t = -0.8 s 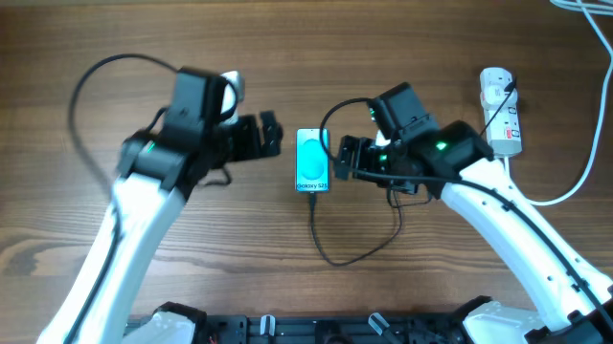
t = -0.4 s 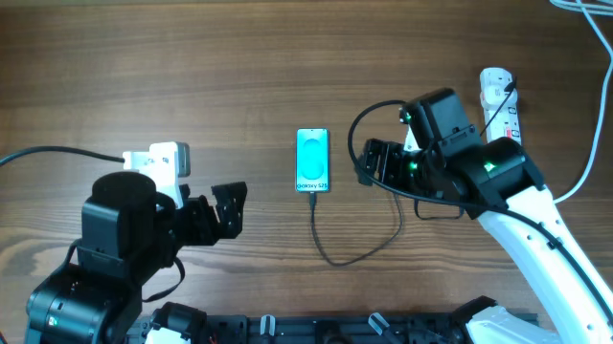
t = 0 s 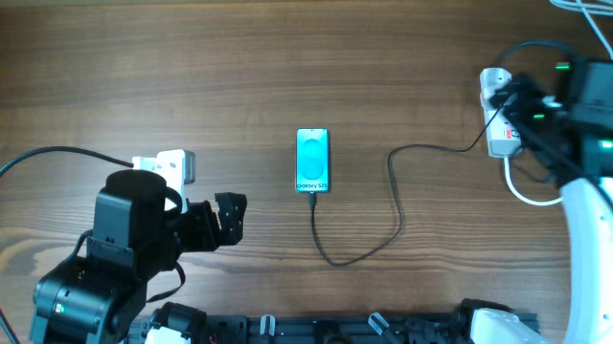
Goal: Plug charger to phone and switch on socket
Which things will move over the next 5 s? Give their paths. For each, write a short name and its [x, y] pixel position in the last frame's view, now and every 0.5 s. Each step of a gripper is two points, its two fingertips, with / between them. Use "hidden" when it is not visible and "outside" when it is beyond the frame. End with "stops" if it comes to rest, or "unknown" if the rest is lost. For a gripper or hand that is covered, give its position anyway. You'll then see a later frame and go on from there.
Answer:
robot's right gripper: [505, 91]/[541, 132] [555, 101]/[578, 142] [527, 116]/[559, 145] [522, 108]/[554, 136] [512, 112]/[543, 140] [503, 79]/[546, 110] [497, 174]/[538, 212] [510, 170]/[545, 214] [453, 186]/[510, 181] [430, 176]/[482, 165] [431, 179]/[482, 172]

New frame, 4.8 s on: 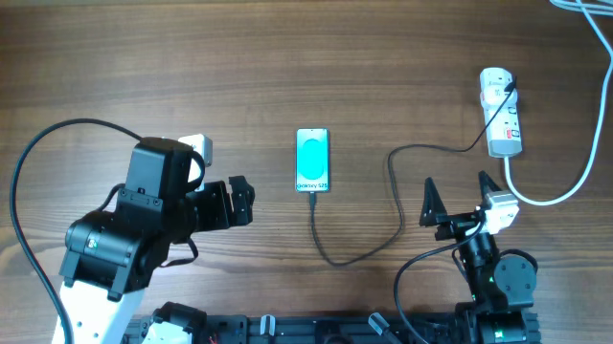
robot's left gripper: [200, 199]/[252, 193] [200, 199]/[252, 193] [200, 199]/[252, 193] [175, 191]/[229, 186] [185, 193]/[234, 198] [183, 178]/[231, 186] [166, 181]/[218, 184] [160, 182]/[212, 183] stops

